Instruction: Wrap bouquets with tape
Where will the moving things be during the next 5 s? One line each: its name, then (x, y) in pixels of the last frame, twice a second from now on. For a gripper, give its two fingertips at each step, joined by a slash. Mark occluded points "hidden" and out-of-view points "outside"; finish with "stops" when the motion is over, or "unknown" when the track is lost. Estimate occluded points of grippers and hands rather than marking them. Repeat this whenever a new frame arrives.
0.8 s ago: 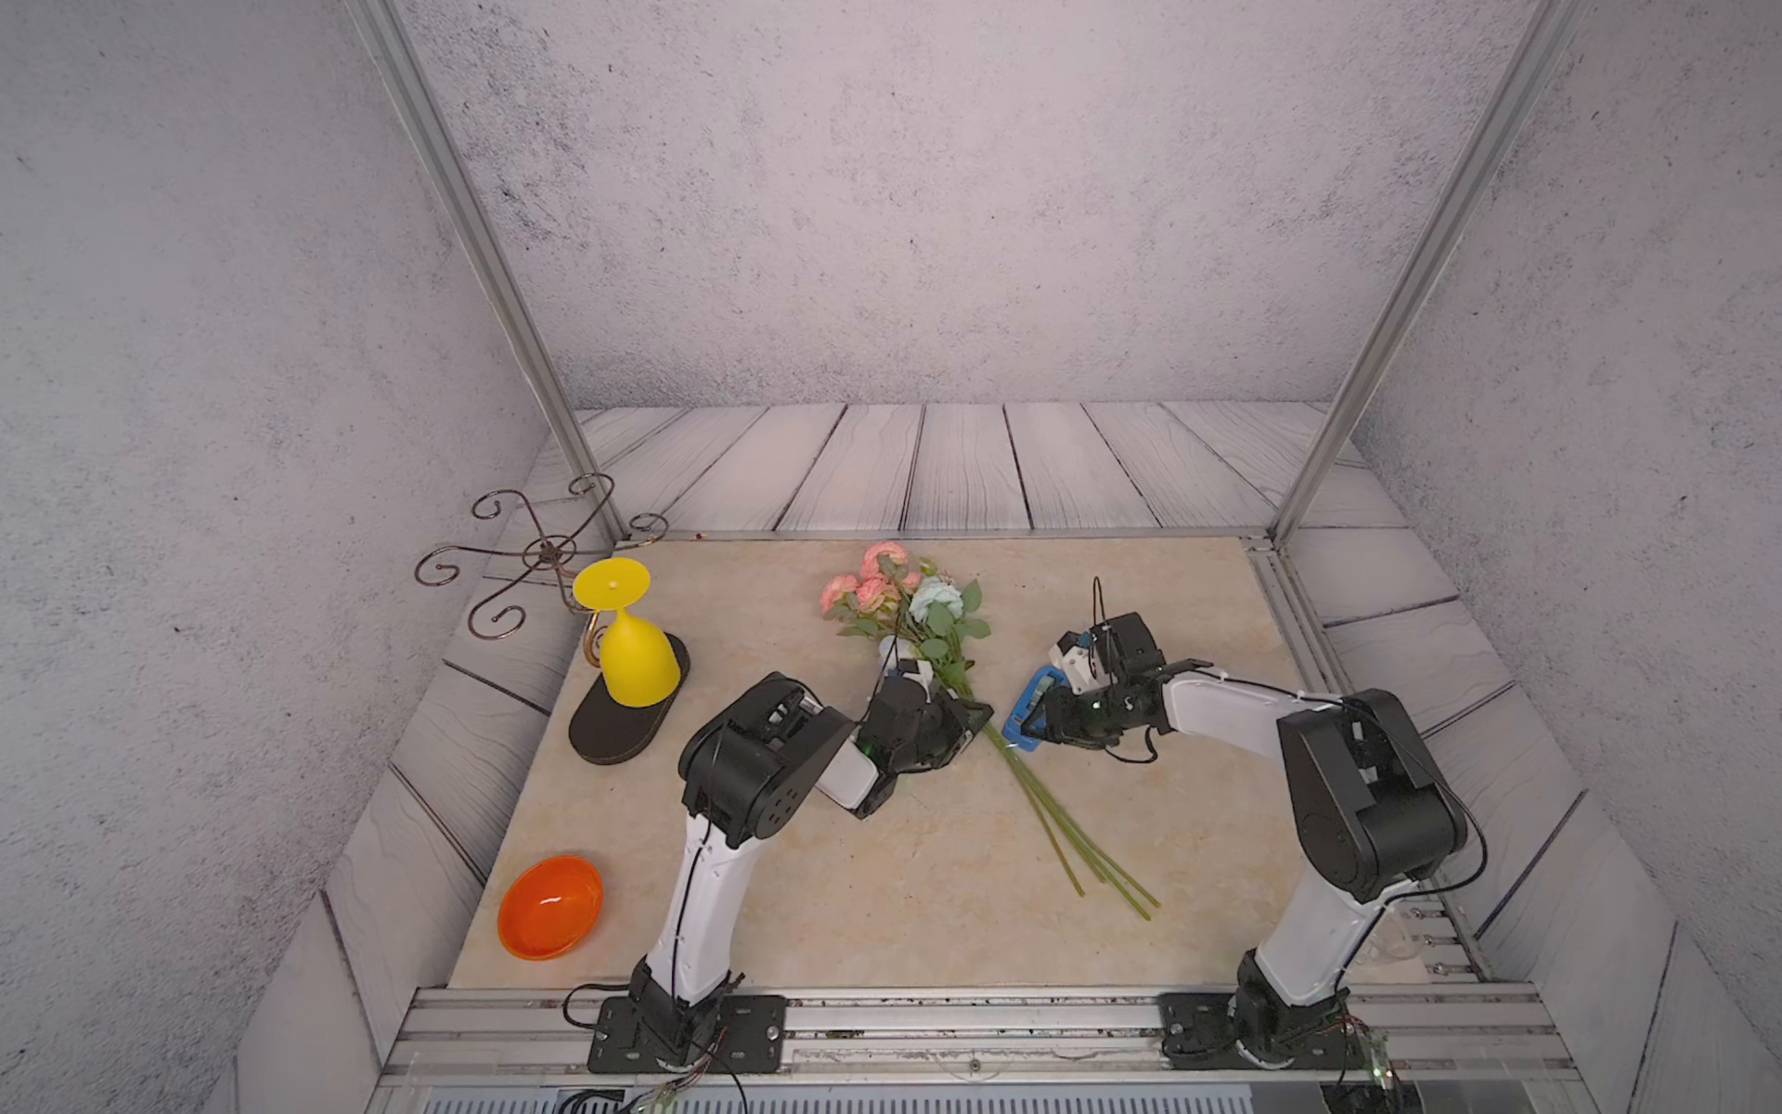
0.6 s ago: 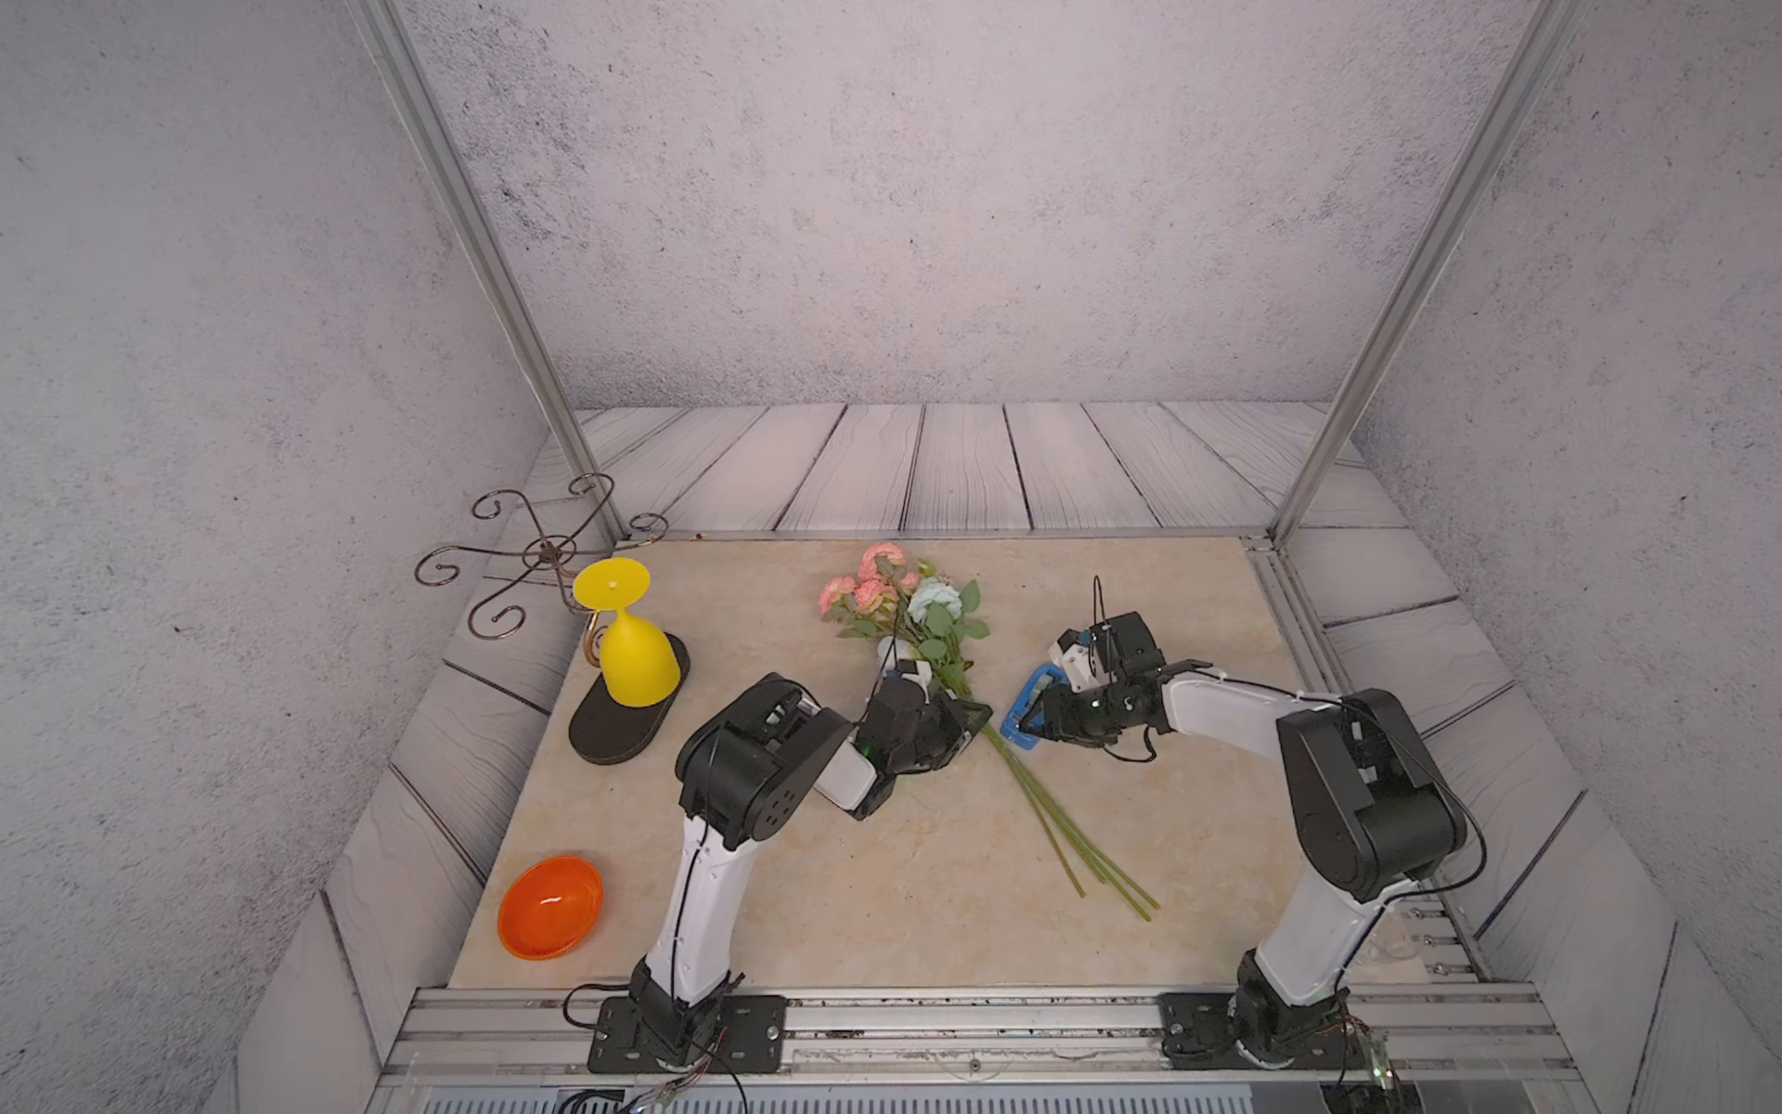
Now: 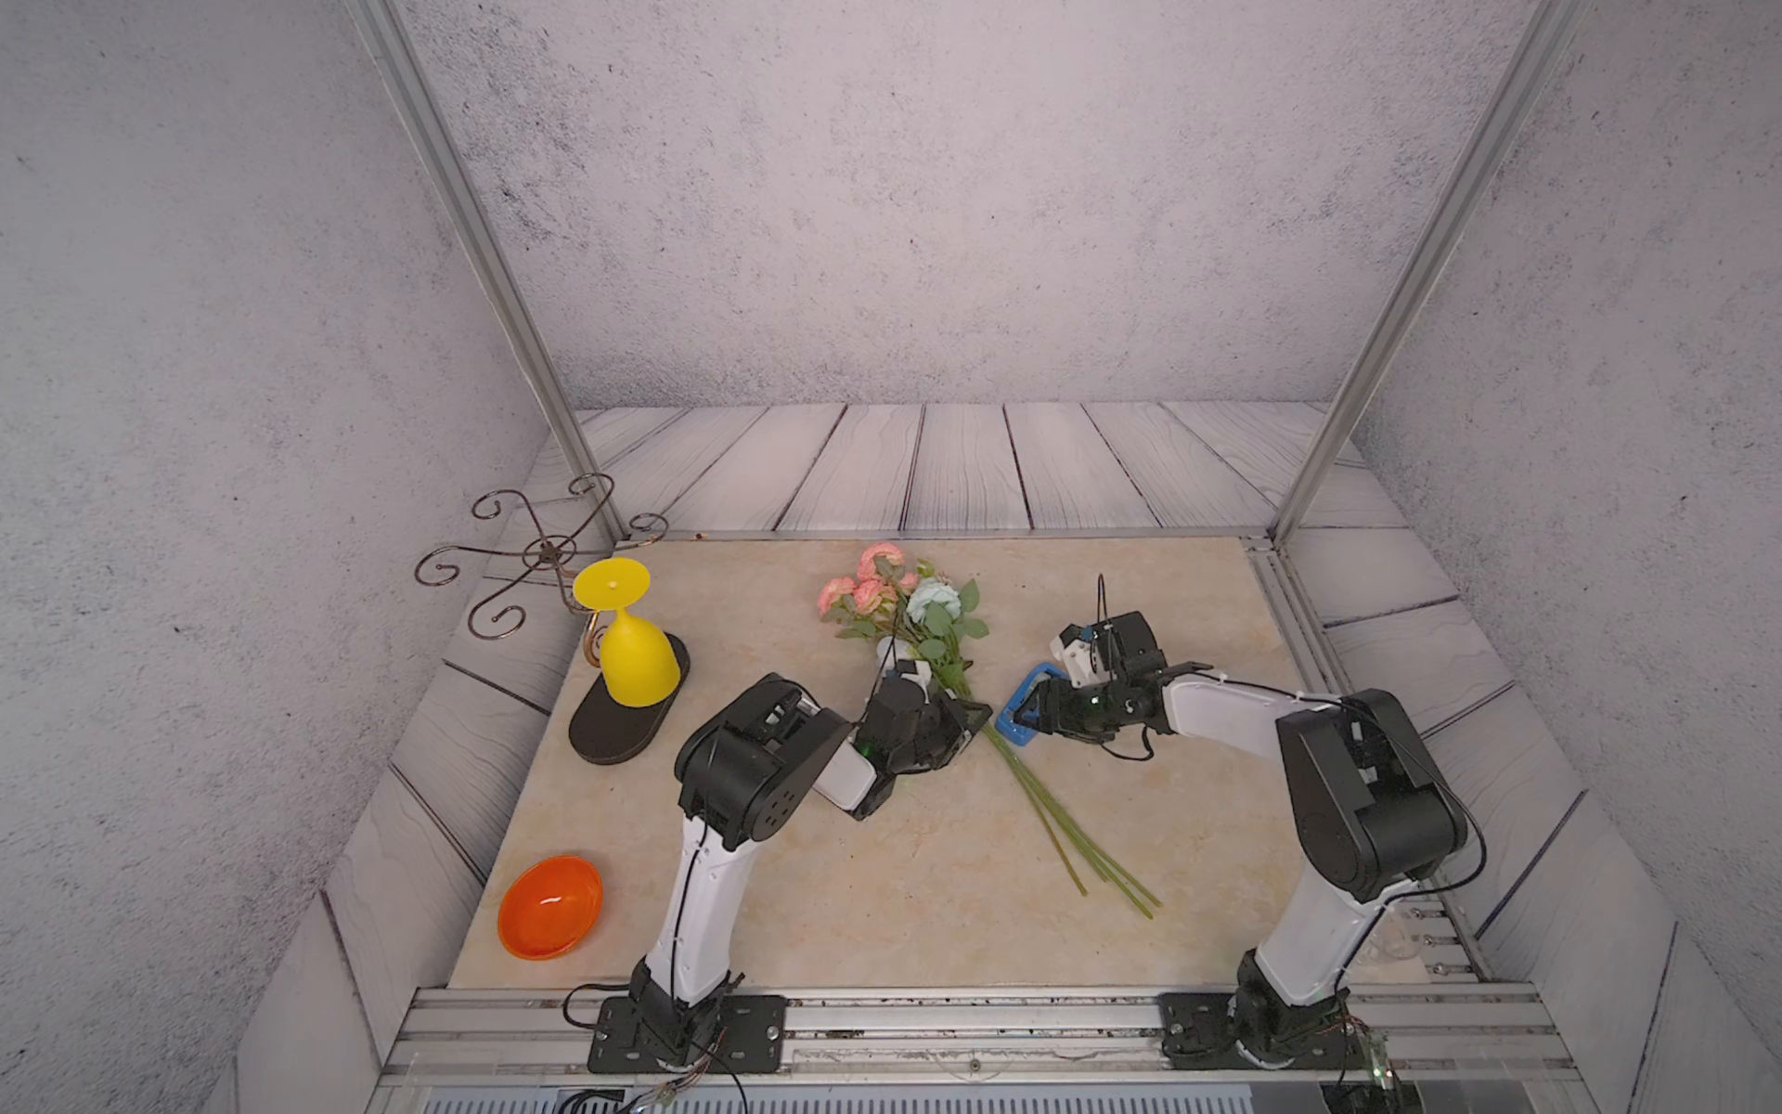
artificial flower bouquet: (955, 685) (955, 685) (952, 685) (952, 685) (939, 683) (933, 664) (932, 611) (947, 582) stops
robot's left gripper: (989, 713)/(990, 710) (987, 712)/(989, 710) (986, 713)/(988, 710) (985, 712)/(986, 710) (976, 702)/(977, 700) (969, 680)/(970, 678) (977, 630)/(978, 629) stops
robot's right gripper: (1014, 719)/(1045, 726) (1004, 729)/(1041, 735) (1010, 729)/(1047, 735) (1015, 729)/(1051, 735) (1019, 737)/(1054, 738) (1010, 730)/(1055, 732) (1042, 680)/(1084, 696) (967, 657)/(987, 666) (978, 667)/(1015, 667) (968, 662)/(989, 658) (961, 670)/(988, 665)

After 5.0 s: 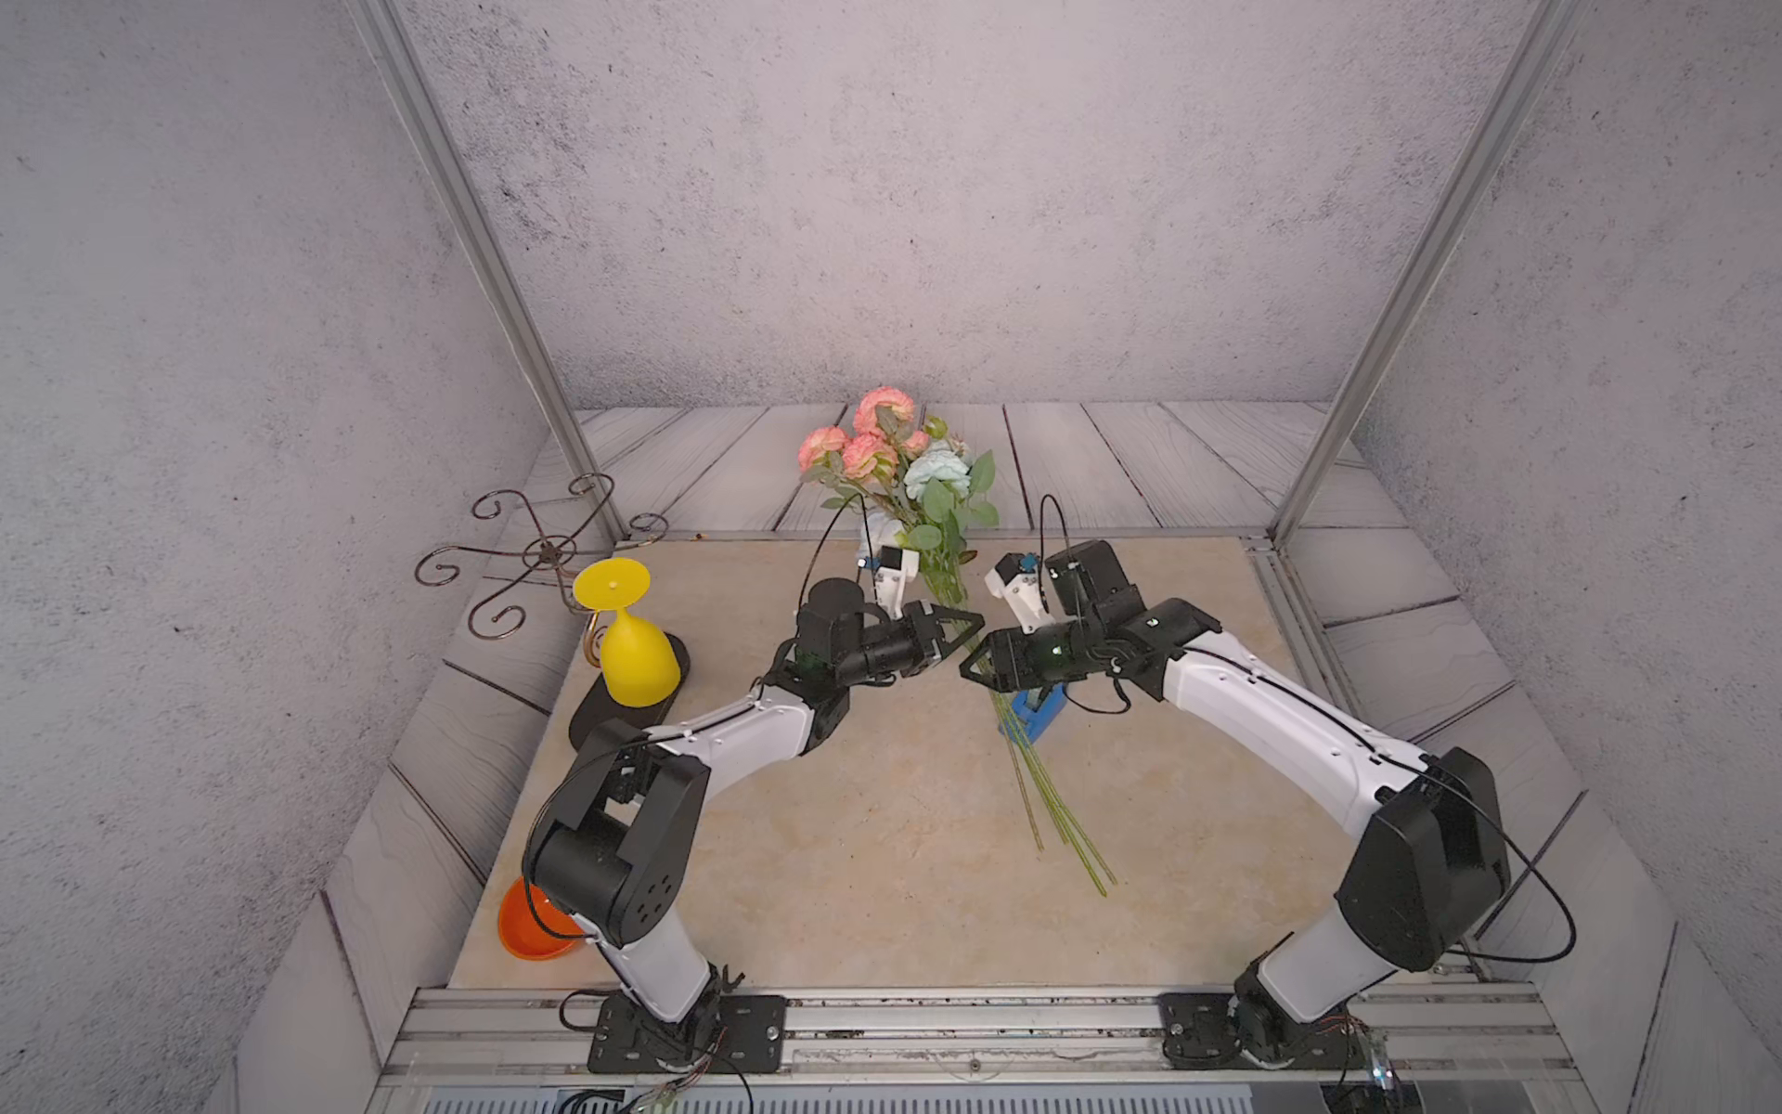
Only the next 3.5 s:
artificial flower bouquet: (944, 585) (944, 599) (941, 649) (907, 677) (892, 688) stops
robot's left gripper: (981, 621)/(983, 620) (975, 625)/(976, 623) (882, 654)/(926, 626) (830, 718)/(882, 684) (810, 717)/(868, 688) (684, 643)/(756, 636) (653, 695)/(717, 683) (673, 683)/(739, 676)
robot's right gripper: (962, 671)/(986, 667) (955, 685)/(957, 684) (950, 713)/(952, 713) (912, 761)/(915, 760) (904, 749)/(961, 742) (1118, 616)/(1195, 607) (1165, 694)/(1235, 698) (1173, 669)/(1243, 676)

